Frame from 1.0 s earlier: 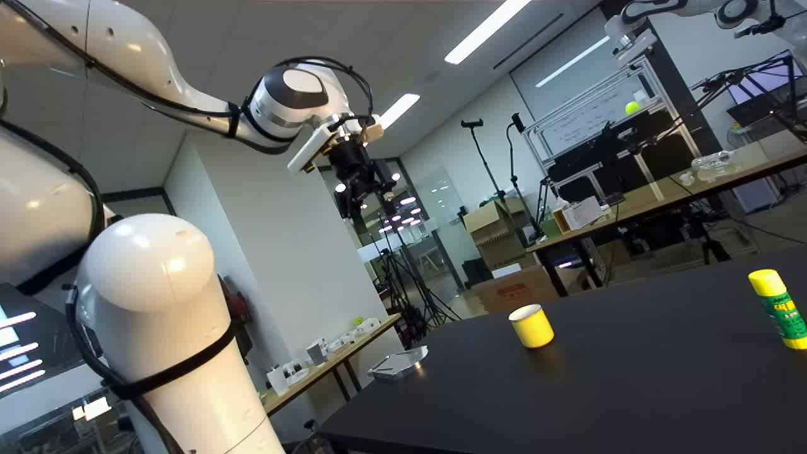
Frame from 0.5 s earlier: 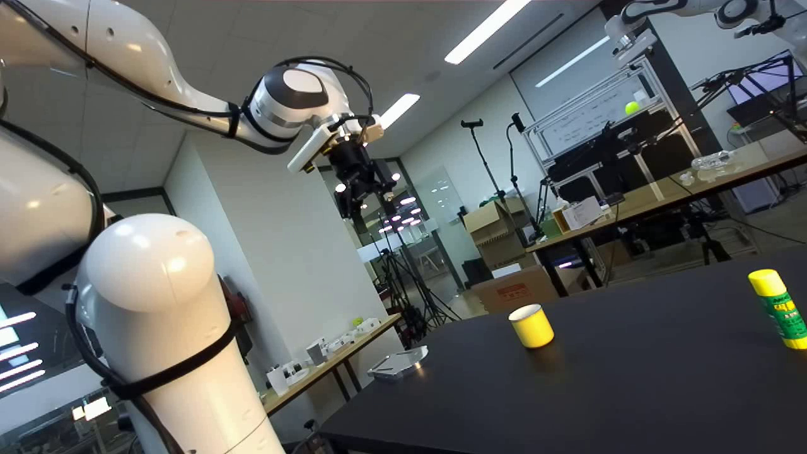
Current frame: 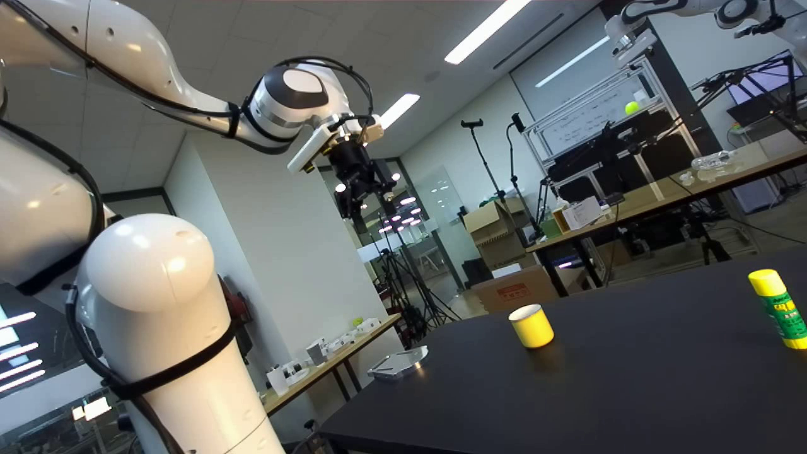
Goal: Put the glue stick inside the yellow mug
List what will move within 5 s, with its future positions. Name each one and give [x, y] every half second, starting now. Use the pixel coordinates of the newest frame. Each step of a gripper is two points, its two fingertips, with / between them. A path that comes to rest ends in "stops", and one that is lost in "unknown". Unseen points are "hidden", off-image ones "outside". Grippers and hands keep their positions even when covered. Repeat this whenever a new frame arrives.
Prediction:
gripper: [392, 214]/[366, 231] [436, 189]/[406, 206] [533, 149]/[494, 170] [539, 150]/[499, 171] [568, 151]/[527, 172] [636, 158]/[593, 178] [707, 178]/[655, 193] [761, 220]/[702, 227] [804, 266]/[738, 264] outside/[765, 282] outside/[780, 294]

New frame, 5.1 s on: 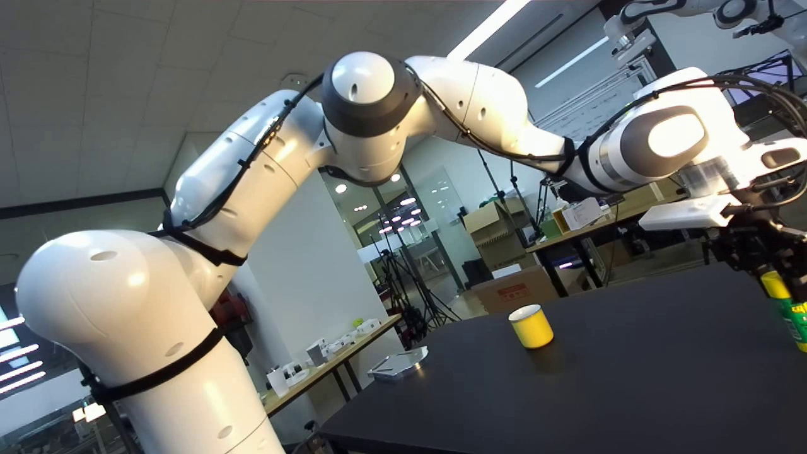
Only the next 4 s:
yellow and green glue stick: [793, 311] [699, 243] [576, 222] [493, 258] [474, 269] [491, 270] [509, 280] [516, 301] [521, 314]
gripper: [806, 297]/[780, 294] [705, 228]/[687, 230] [582, 212]/[569, 215] [487, 252]/[477, 254] [481, 259]/[470, 261] [493, 260]/[482, 262] [513, 268]/[502, 271] [519, 291]/[508, 293] [525, 306]/[513, 309]

